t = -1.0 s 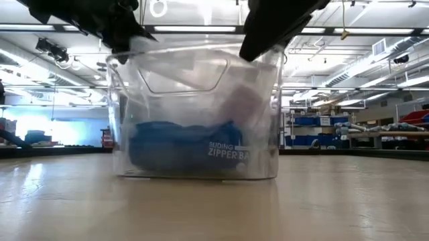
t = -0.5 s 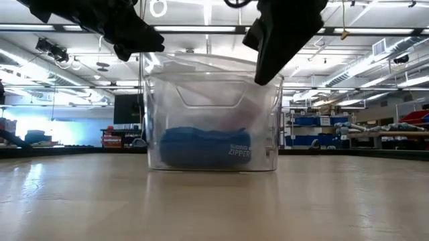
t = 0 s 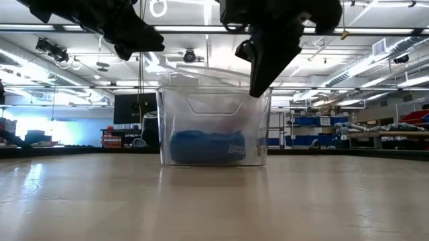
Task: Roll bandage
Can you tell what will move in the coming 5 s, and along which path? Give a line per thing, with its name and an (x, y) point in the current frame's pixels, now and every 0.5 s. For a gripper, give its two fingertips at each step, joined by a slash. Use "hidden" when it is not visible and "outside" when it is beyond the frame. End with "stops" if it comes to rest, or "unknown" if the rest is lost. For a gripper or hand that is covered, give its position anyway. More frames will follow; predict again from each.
clear plastic bin: (214, 125) (222, 128) stops
zipper bag with blue bandage: (208, 130) (217, 131) stops
zipper bag with pink bandage: (223, 109) (230, 113) stops
robot's left gripper: (164, 48)/(164, 41) (165, 47)/(164, 40) (166, 44)/(164, 37) (156, 24)/(156, 24) (131, 34)/(131, 34) (109, 42)/(109, 42) (108, 59)/(108, 59) (106, 57)/(106, 57) (112, 64)/(112, 64) (115, 65)/(115, 65) (116, 55)/(116, 55)
robot's right gripper: (258, 97)/(258, 98) (260, 104)/(259, 104) (267, 67)/(260, 72) (274, 61)/(274, 61) (292, 50)/(292, 50) (313, 43)/(313, 43) (323, 51)/(323, 51) (332, 47)/(332, 47) (329, 71)/(329, 71) (327, 76)/(326, 77) (326, 80)/(326, 81)

